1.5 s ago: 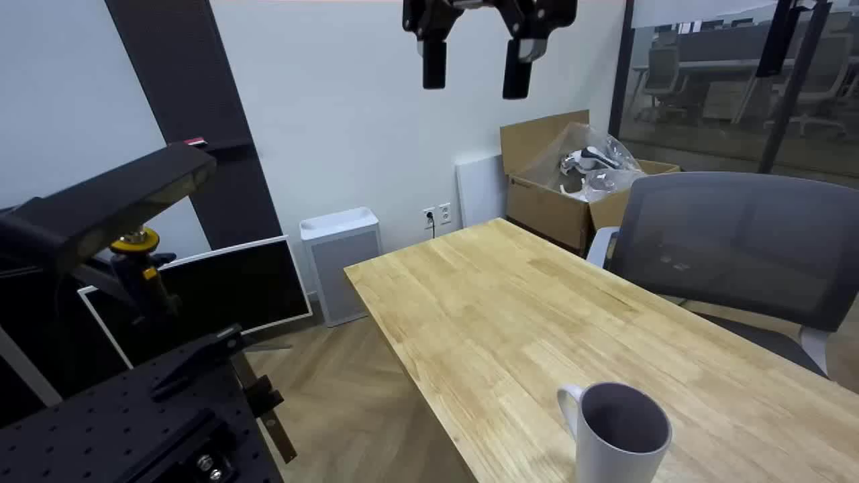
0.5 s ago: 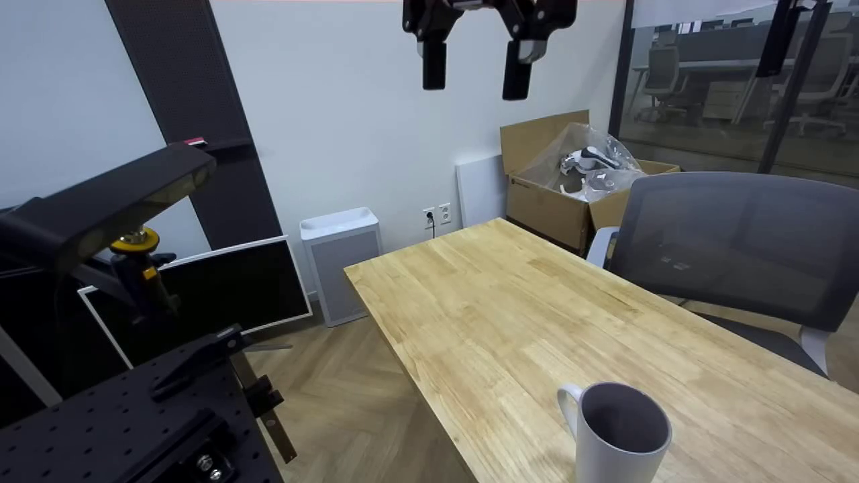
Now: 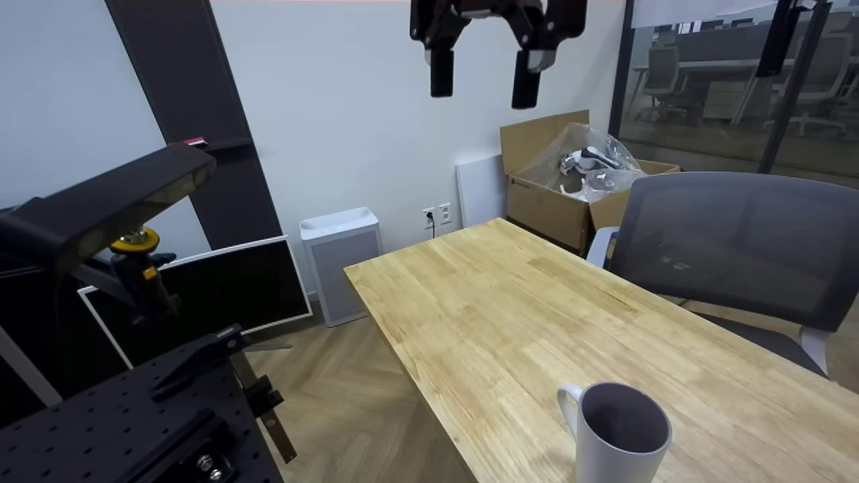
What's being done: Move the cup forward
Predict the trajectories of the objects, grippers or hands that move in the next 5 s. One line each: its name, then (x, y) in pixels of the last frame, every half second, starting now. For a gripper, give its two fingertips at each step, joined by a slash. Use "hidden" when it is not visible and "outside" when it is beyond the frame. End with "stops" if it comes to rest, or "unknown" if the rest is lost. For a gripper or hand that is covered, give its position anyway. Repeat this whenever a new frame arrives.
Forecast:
black two-finger gripper: (442, 95)/(523, 107) (488, 123)/(582, 146) (534, 151)/(641, 184) (583, 177)/(703, 221) (664, 182)/(815, 232) (663, 196)/(810, 248) (653, 220)/(792, 280) (631, 279)/(762, 355) (628, 325)/(746, 409) (609, 356)/(714, 442) (620, 389)/(726, 462)

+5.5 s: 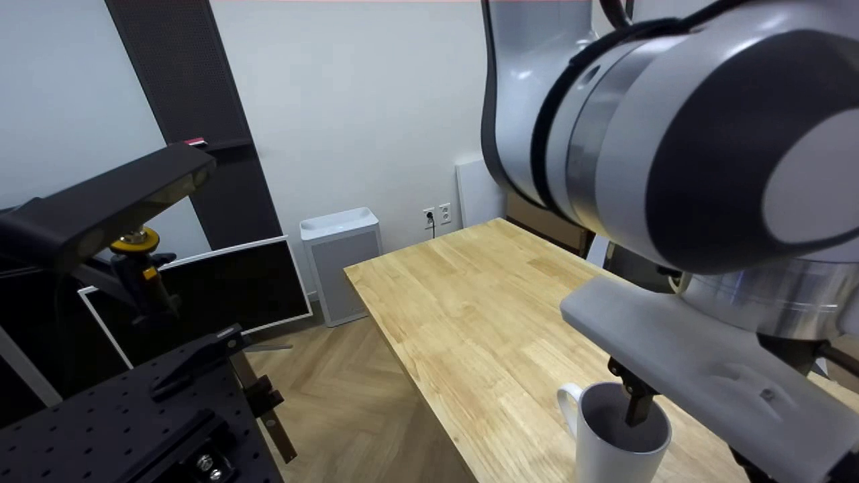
white mug: (617, 447) (617, 447) (617, 447) (617, 447) (617, 447) (614, 451) (599, 470) (604, 446) (612, 391) (624, 352) (651, 350)
black two-finger gripper: (634, 424)/(742, 482) (626, 432)/(731, 482) (618, 440)/(719, 482) (610, 448)/(708, 482) (604, 471)/(697, 482) (609, 482)/(677, 482) (627, 482)/(640, 482) (631, 467)/(645, 470) (640, 411)/(653, 420) (652, 366)/(666, 374) (681, 364)/(695, 372)

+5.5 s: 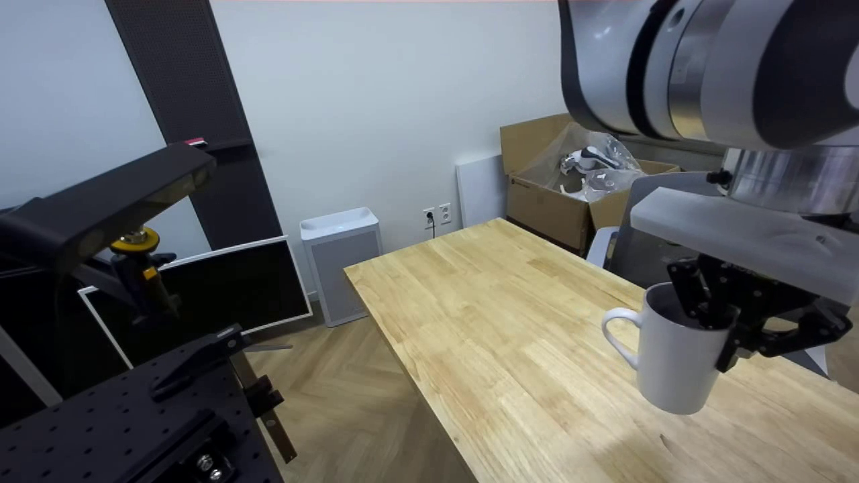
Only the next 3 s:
white mug: (676, 347) (697, 345) (715, 349) (741, 377) (746, 388) stops
black two-finger gripper: (707, 362)/(722, 370) (727, 357)/(741, 365) (745, 362)/(758, 369) (773, 391)/(786, 399) (780, 406)/(794, 414) (729, 364)/(807, 413) (727, 309)/(833, 355)

